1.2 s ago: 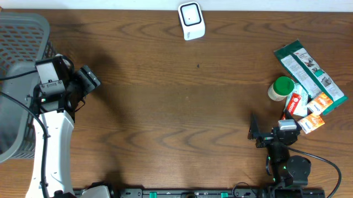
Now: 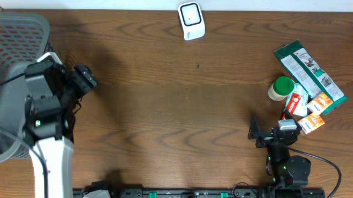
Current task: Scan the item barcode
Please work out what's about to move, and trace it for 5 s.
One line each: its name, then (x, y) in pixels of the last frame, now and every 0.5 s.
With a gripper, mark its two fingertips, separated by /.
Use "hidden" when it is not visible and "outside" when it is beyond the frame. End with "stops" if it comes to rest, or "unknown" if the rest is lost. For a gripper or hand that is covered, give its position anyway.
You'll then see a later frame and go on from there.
robot's left gripper: (67, 81)/(88, 67) (57, 85)/(82, 73) (52, 97)/(80, 91) (41, 116)/(72, 119) (33, 123)/(66, 131) (54, 113)/(83, 119) (71, 106)/(96, 107) (86, 115)/(108, 109) stops

